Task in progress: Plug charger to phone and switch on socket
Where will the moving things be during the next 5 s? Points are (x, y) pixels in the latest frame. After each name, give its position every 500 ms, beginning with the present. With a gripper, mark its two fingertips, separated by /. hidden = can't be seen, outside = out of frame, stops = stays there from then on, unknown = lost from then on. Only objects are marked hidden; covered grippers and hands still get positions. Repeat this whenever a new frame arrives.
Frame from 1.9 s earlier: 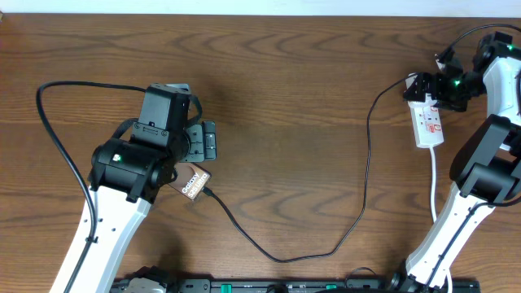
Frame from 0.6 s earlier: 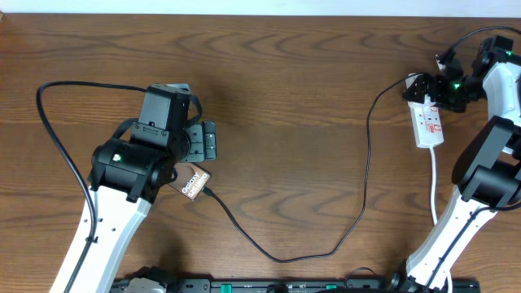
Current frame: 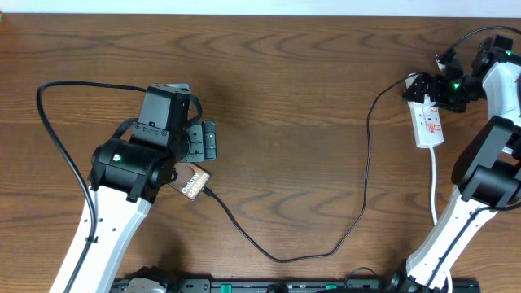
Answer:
robot's right gripper: (404, 97)/(432, 105) (404, 96)/(432, 105) (407, 102)/(436, 112) (405, 100)/(434, 108) (404, 99)/(433, 108) (404, 98)/(432, 107) (410, 94)/(439, 107) (443, 89)/(485, 106) (446, 96)/(489, 117) stops

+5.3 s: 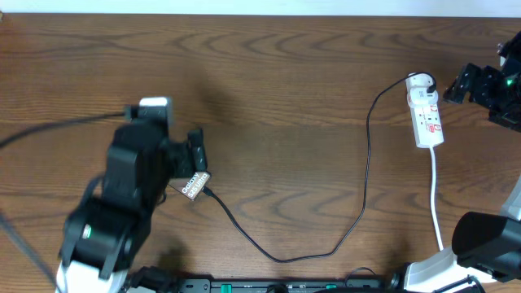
robot's left gripper: (154, 132)/(200, 132) (136, 160)/(180, 161) (145, 165)/(187, 168) (163, 167)/(203, 178) stops
robot's right gripper: (446, 96)/(489, 117) (446, 96)/(489, 117) (446, 96)/(489, 117) (446, 96)/(489, 117) (446, 96)/(489, 117) (446, 96)/(489, 117) (446, 96)/(489, 117) (446, 96)/(489, 117) (454, 45)/(506, 57) (381, 71)/(437, 55) (372, 153)/(425, 138)

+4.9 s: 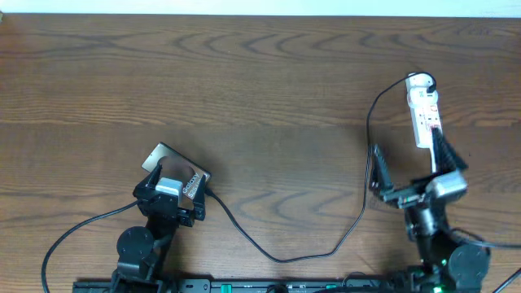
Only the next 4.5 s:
robot's right gripper: (375, 145)/(429, 129) (370, 163)/(417, 154) (381, 165)/(426, 167) (385, 165)/(431, 167) (395, 165)/(442, 169) stops

